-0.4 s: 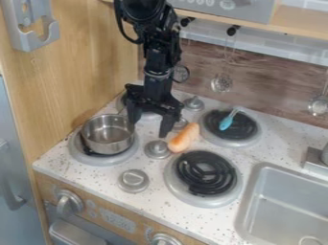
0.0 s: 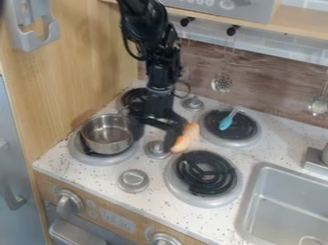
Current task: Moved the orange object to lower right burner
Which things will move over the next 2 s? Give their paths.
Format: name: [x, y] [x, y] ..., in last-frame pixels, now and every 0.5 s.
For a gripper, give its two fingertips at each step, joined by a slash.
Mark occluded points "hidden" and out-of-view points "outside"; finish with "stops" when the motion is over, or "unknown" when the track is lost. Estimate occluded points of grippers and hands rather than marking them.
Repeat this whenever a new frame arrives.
black robot gripper: [136, 140]/[167, 152] [156, 137]/[184, 146] [166, 138]/[193, 144] [171, 138]/[195, 145] [173, 144]/[196, 153]

